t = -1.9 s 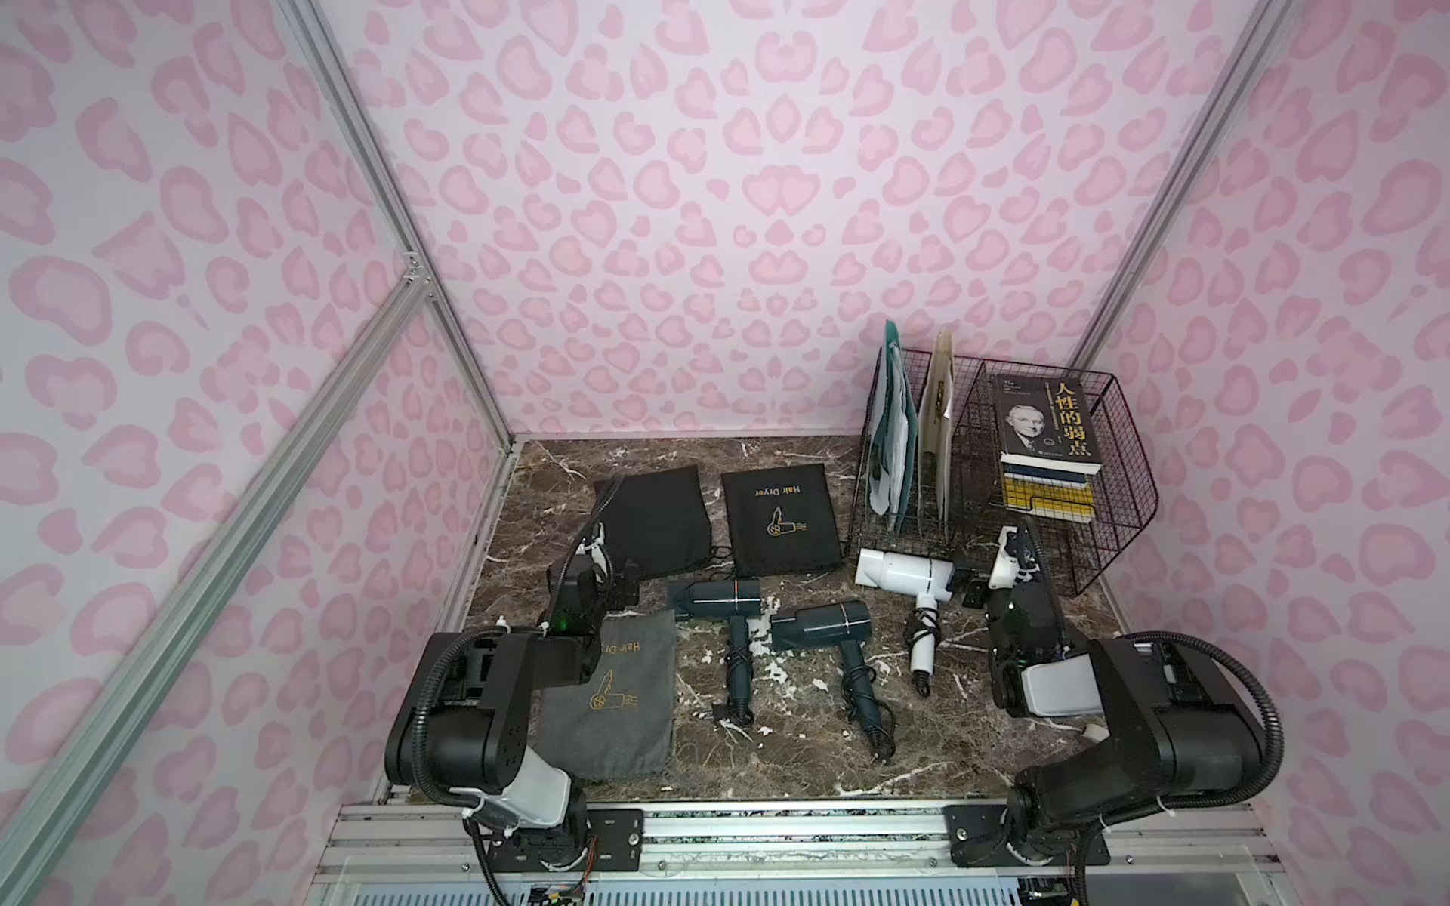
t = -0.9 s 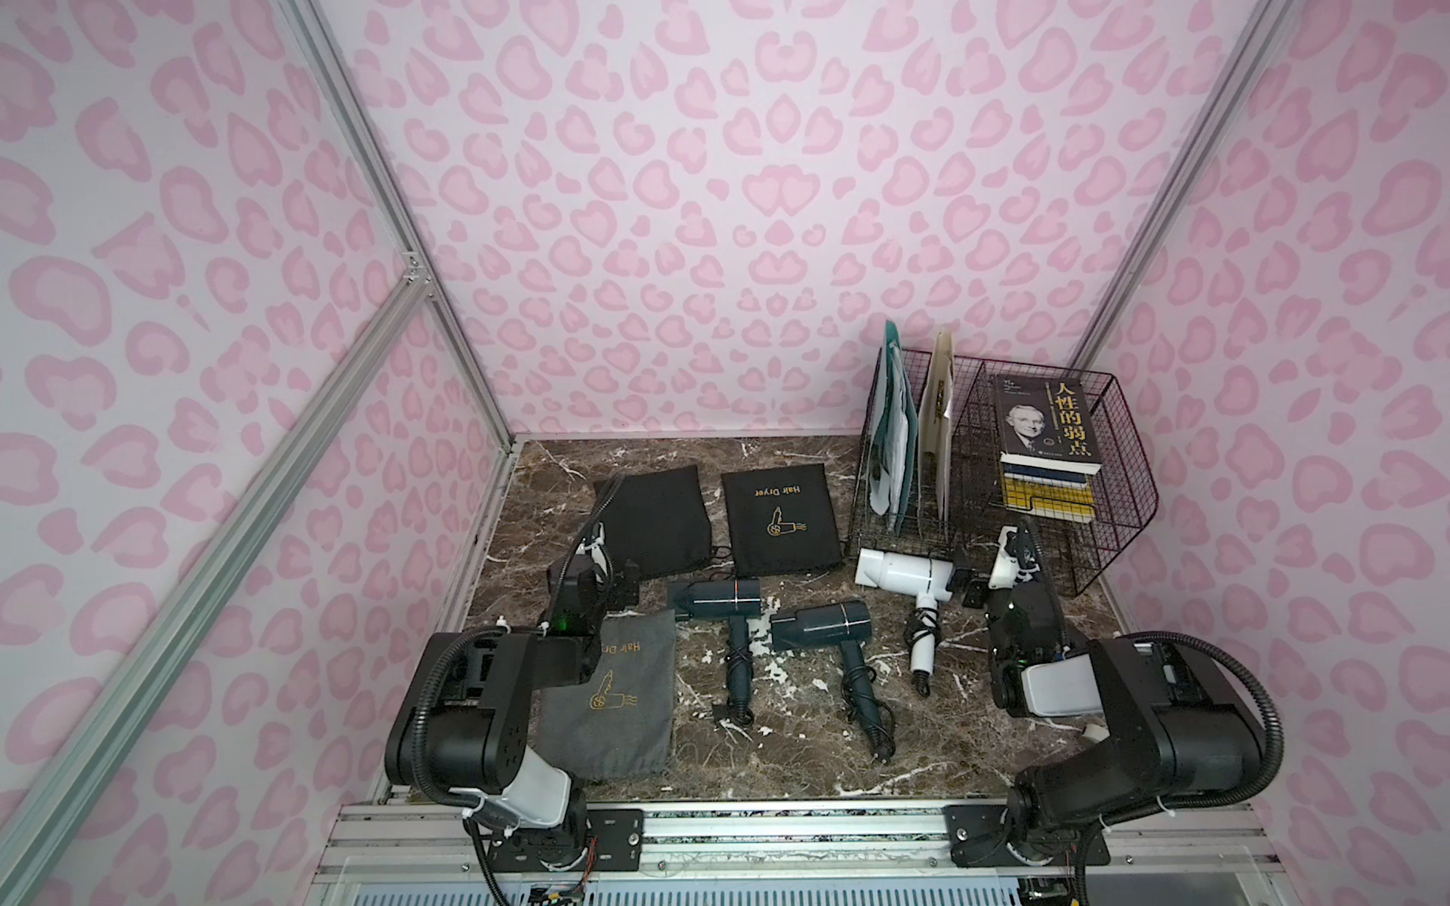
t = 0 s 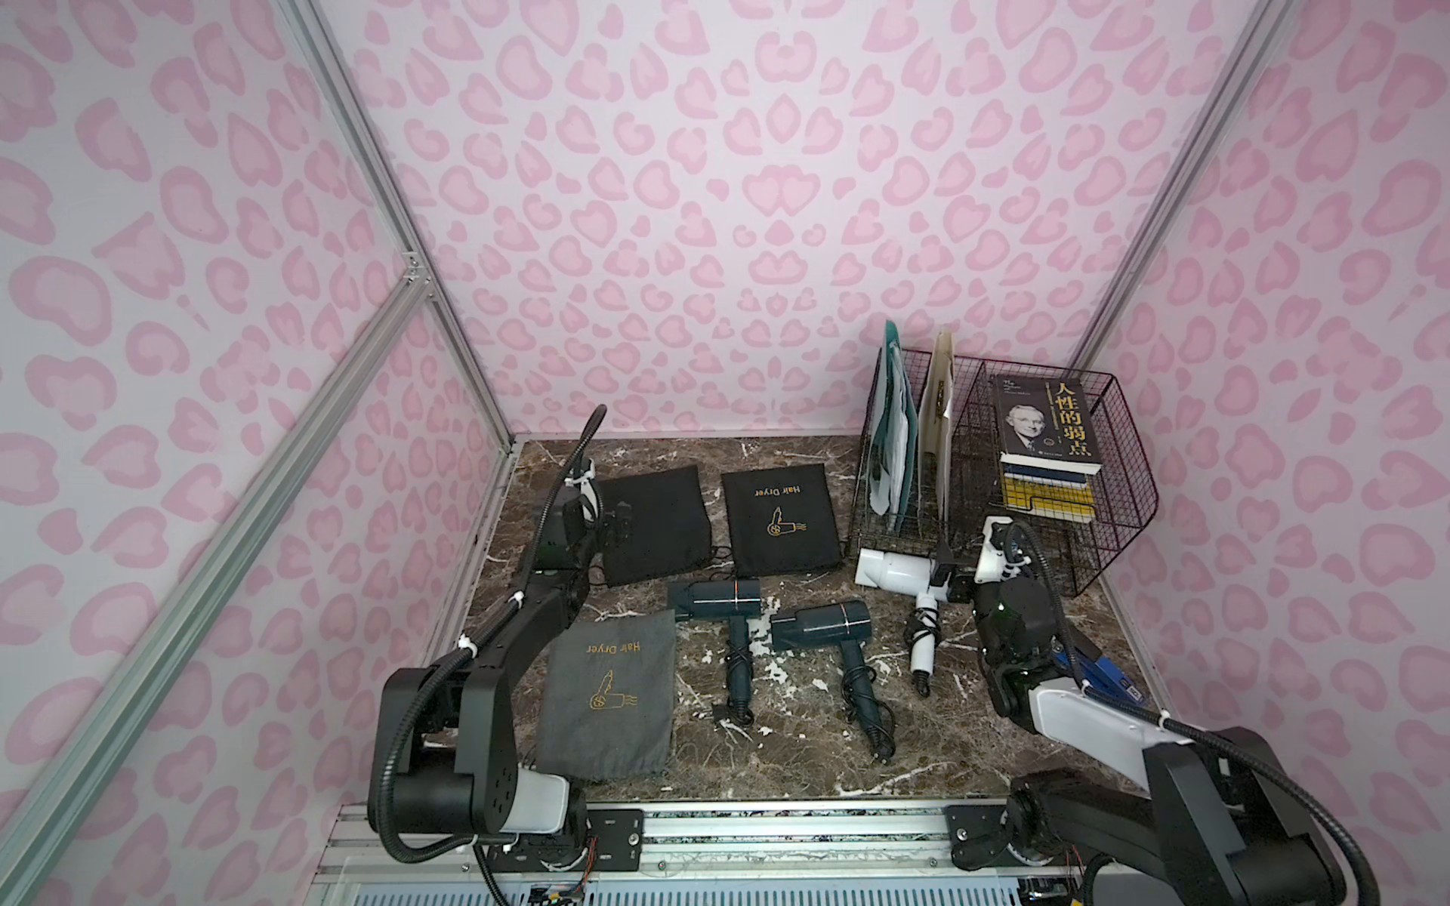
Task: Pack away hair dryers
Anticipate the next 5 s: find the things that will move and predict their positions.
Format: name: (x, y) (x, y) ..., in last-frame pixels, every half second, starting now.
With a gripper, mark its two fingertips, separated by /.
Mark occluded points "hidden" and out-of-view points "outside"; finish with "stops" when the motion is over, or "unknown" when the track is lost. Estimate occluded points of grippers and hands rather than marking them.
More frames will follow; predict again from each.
dark teal hair dryer: (725, 632) (725, 632) (725, 632) (725, 632) (725, 632) (725, 632) (727, 630) (727, 628) (725, 594) (721, 552) (708, 549)
robot's left gripper: (564, 505)/(621, 506) (527, 496)/(593, 499) (501, 490)/(572, 486) (525, 516)/(592, 511) (538, 523)/(602, 520) (543, 525)/(607, 521) (552, 521)/(614, 517) (564, 500)/(624, 498) (579, 471)/(637, 478) (619, 448)/(668, 469) (657, 471)/(692, 507)
robot's right gripper: (940, 538)/(1001, 540) (924, 495)/(988, 501) (760, 574)/(815, 566) (717, 650)/(766, 646) (723, 667)/(766, 664) (720, 656)/(755, 652) (733, 654)/(751, 652) (741, 655)/(760, 651) (726, 618)/(746, 611) (746, 570)/(767, 559) (737, 567)/(758, 551)

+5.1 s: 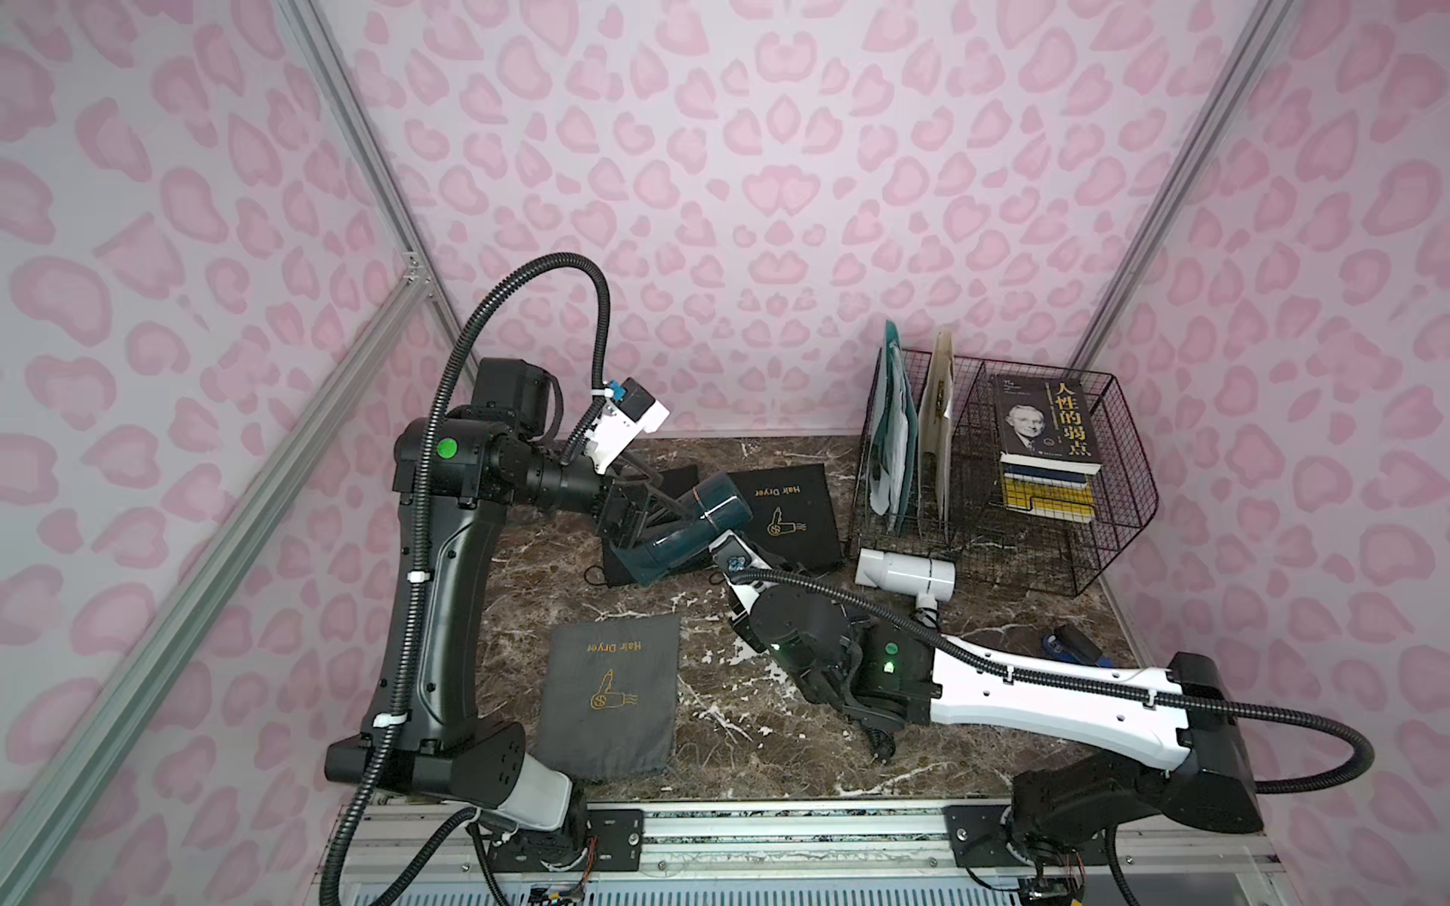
robot's left gripper: (661, 481)/(692, 519) (671, 501)/(692, 546) (677, 514)/(692, 564) (684, 537)/(693, 570) (681, 531)/(692, 567) (679, 530)/(688, 571) (693, 530)/(699, 572) (697, 532)/(702, 577) (688, 554)/(703, 589) (685, 533)/(709, 551) (692, 512)/(717, 521)
robot's right gripper: (735, 570)/(756, 553) (732, 578)/(753, 559) (725, 577)/(746, 559) (723, 579)/(743, 560) (710, 587)/(757, 545) (752, 569)/(791, 522) (766, 606)/(783, 553) (762, 615)/(768, 589) (756, 634)/(758, 612) (740, 605)/(747, 591) (725, 571)/(733, 564)

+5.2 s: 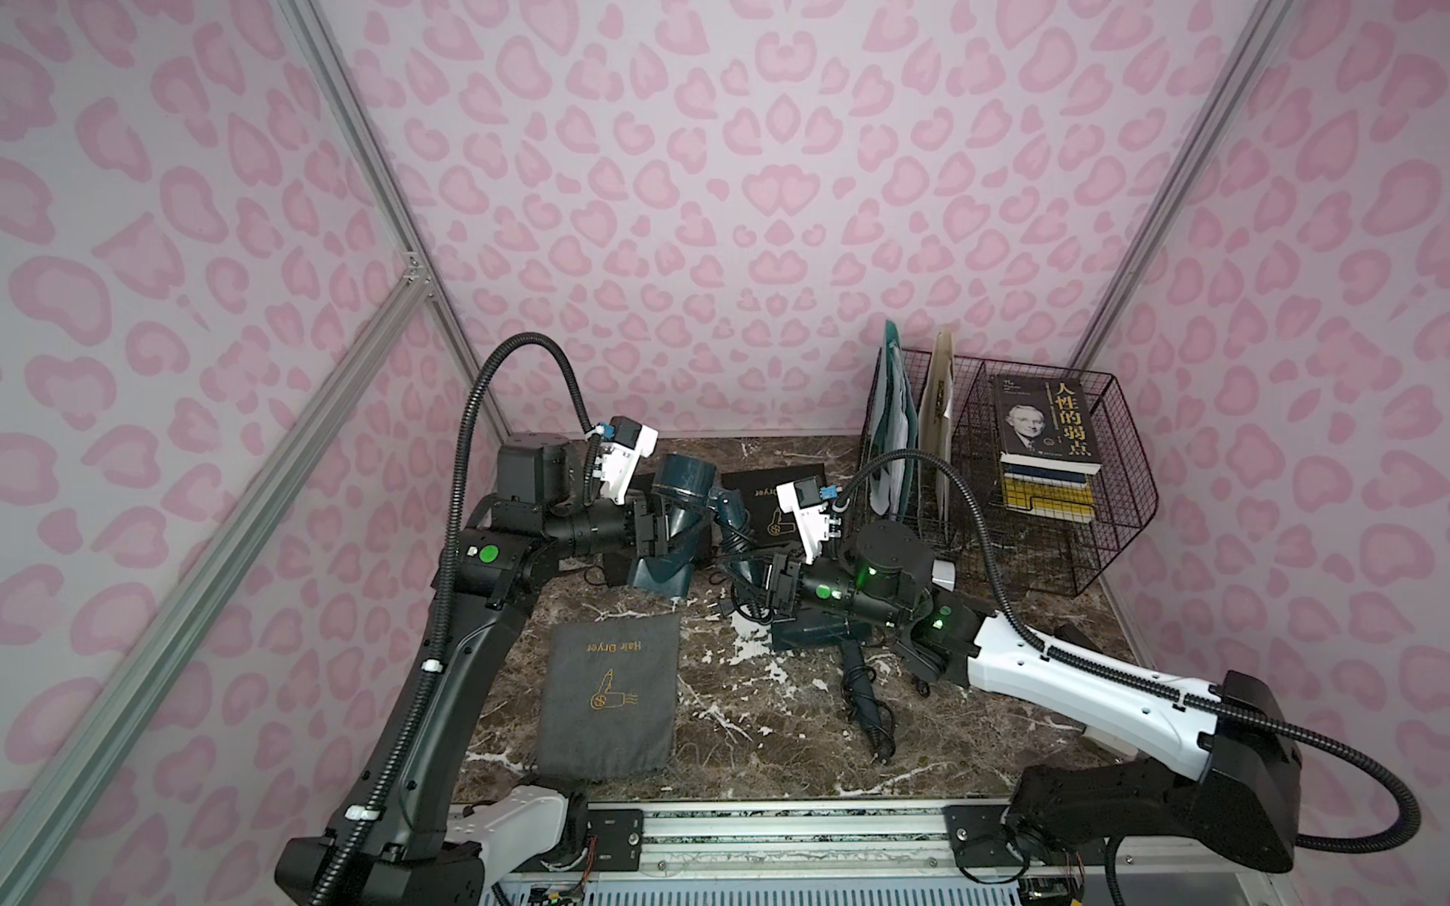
dark teal hair dryer: (696, 535) (702, 529) (701, 530) (700, 532) (702, 532) (705, 530) (707, 523) (707, 523) (708, 525) (710, 527) (723, 522)
robot's right gripper: (715, 564)/(724, 558) (692, 560)/(702, 556) (734, 574)/(745, 559) (738, 587)/(746, 574) (730, 581)/(733, 575) (731, 591)/(738, 573) (739, 576)/(749, 556) (723, 553)/(731, 537) (715, 547)/(720, 535) stops

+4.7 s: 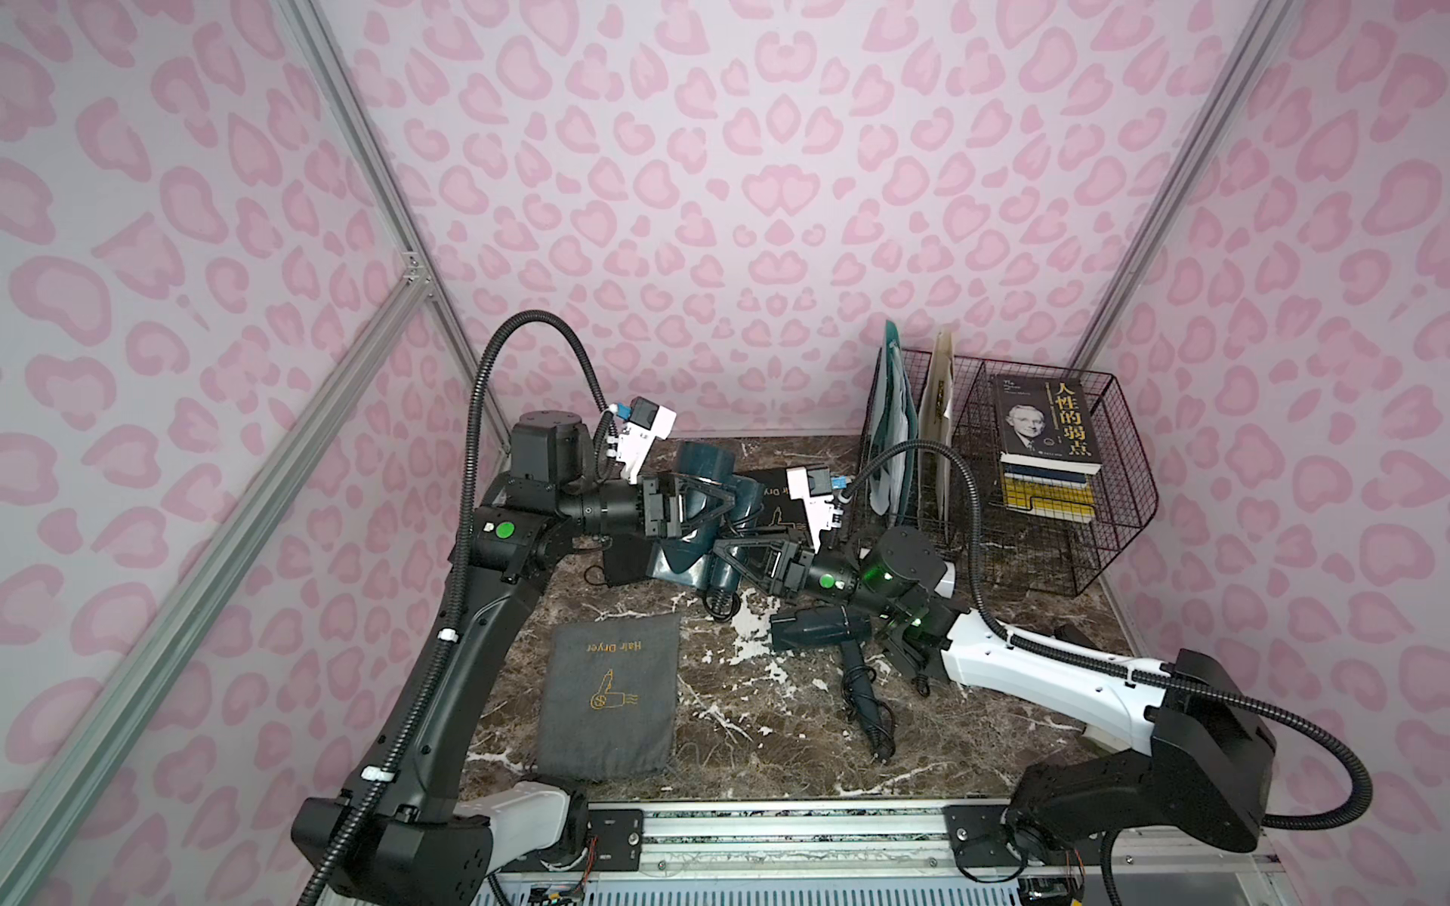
dark teal hair dryer: (711, 528) (731, 518) (791, 504) (845, 501) (853, 502) (860, 502) (867, 500) (874, 498) (881, 496) (891, 492) (898, 501)
grey drawstring pouch: (609, 695) (609, 695) (609, 695) (609, 695) (609, 695) (609, 695) (609, 694) (608, 692) (607, 690) (622, 701) (671, 666)
robot's left gripper: (708, 497)/(733, 500) (700, 485)/(733, 492) (655, 527)/(702, 557) (620, 682)/(634, 745) (637, 701)/(642, 763) (647, 715)/(651, 773) (645, 724)/(650, 773) (641, 732)/(645, 773) (647, 743)/(648, 745) (663, 701)/(663, 704) (689, 620)/(690, 623)
robot's right gripper: (716, 544)/(718, 537) (731, 536)/(733, 531) (800, 521)/(804, 520) (849, 518)/(856, 516) (855, 520)/(862, 518) (861, 521)/(869, 519) (866, 518)/(874, 516) (868, 519)/(876, 517) (880, 516)/(888, 513) (886, 514)/(895, 511) (901, 517)/(914, 514)

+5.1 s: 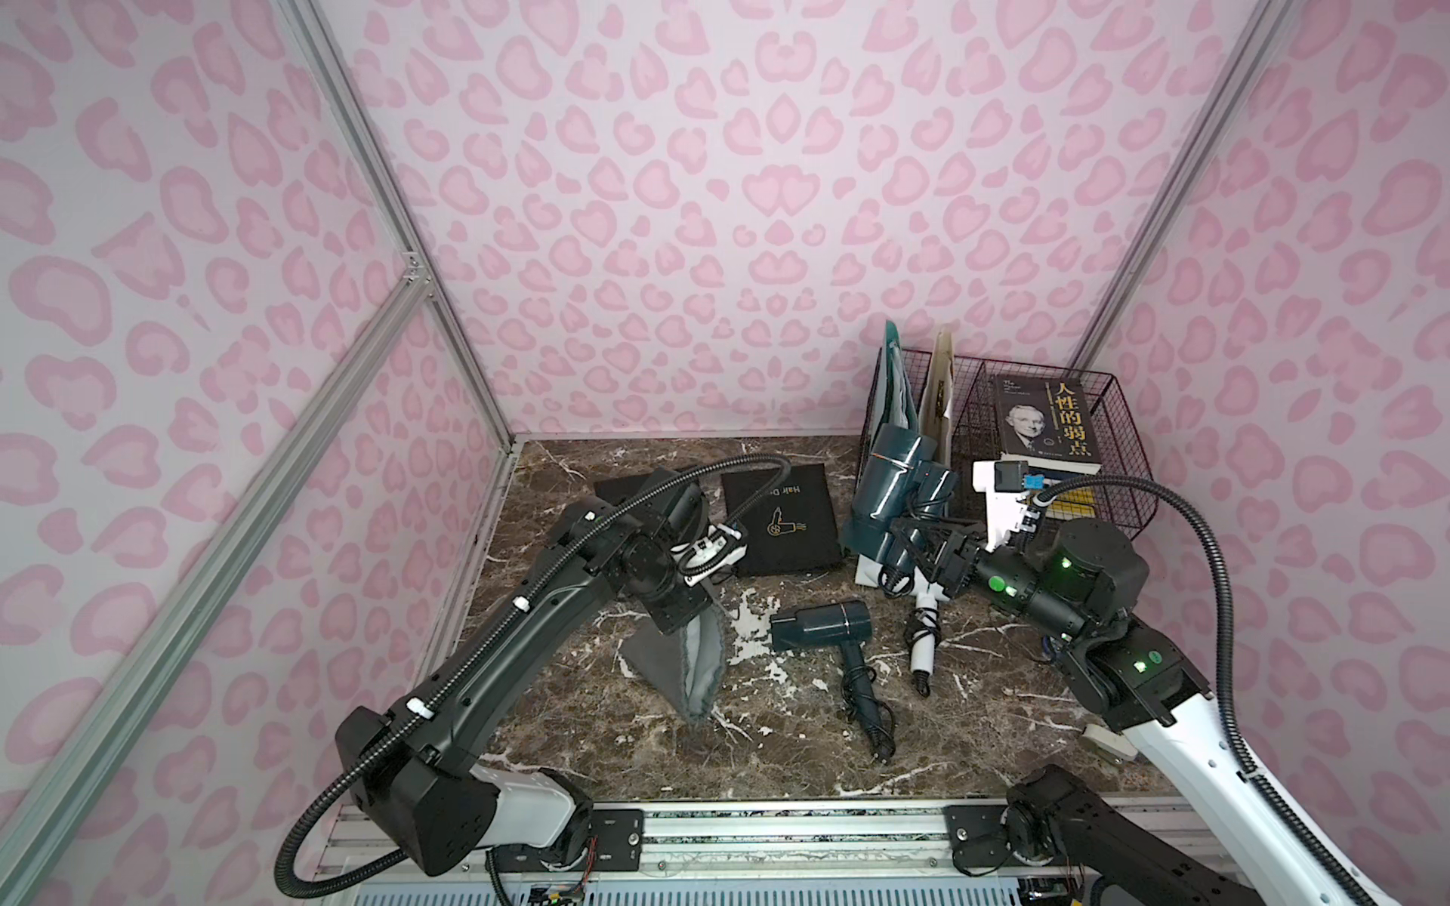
dark teal hair dryer: (899, 503) (778, 592) (745, 639) (743, 633) (741, 639) (740, 641) (741, 646) (743, 677) (759, 689) (760, 679) (769, 657)
grey drawstring pouch: (682, 657) (693, 614) (690, 602) (677, 581) (687, 588) (694, 594) (696, 600) (673, 618) (696, 616) (715, 618) (741, 617)
robot's left gripper: (690, 605)/(691, 606) (688, 559)/(690, 560) (691, 555)/(693, 556) (700, 568)/(701, 569) (705, 575)/(707, 577) (712, 609)/(714, 610) (717, 627)/(718, 629) (724, 638)/(724, 640) (738, 646)/(739, 647) (749, 658)/(750, 660) (732, 689)/(732, 691)
robot's right gripper: (892, 523)/(905, 519) (776, 621)/(790, 606) (741, 661)/(758, 644) (731, 653)/(751, 637) (717, 662)/(737, 644) (728, 651)/(748, 636) (723, 660)/(742, 645) (725, 689)/(742, 672) (750, 697)/(766, 683) (756, 684)/(770, 672) (773, 657)/(785, 652)

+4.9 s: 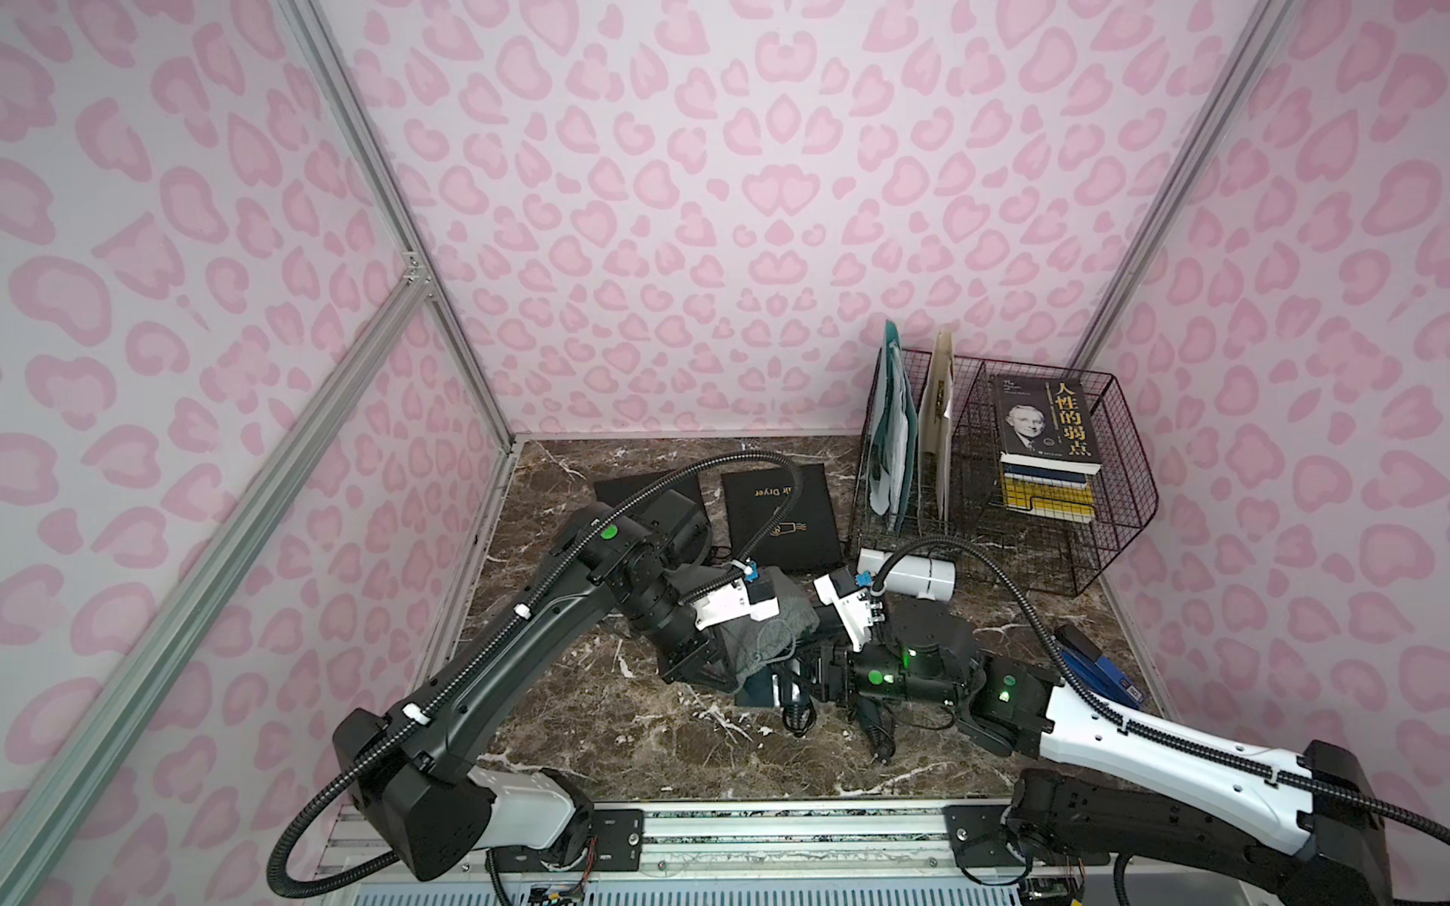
dark teal hair dryer: (770, 659) (771, 665) (774, 682) (771, 688) (766, 706) (762, 689) (766, 681) (770, 677) (774, 675) stops
grey drawstring pouch: (741, 618) (722, 635) (695, 662) (679, 666) (705, 666) (725, 641) (723, 632) stops
robot's left gripper: (733, 687)/(733, 688) (745, 663)/(746, 665) (748, 662)/(749, 664) (750, 656)/(751, 658) (750, 645)/(751, 647) (753, 637)/(753, 639) (759, 620)/(760, 621) (762, 619)/(763, 620) stops
robot's right gripper: (773, 661)/(785, 654) (754, 652)/(766, 648) (759, 651)/(776, 646) (757, 654)/(775, 646) (783, 631)/(799, 622) (817, 643)/(831, 635) (806, 678)/(820, 667) (789, 674)/(804, 661) (787, 660)/(796, 652) (780, 660)/(789, 650) (790, 646)/(790, 646)

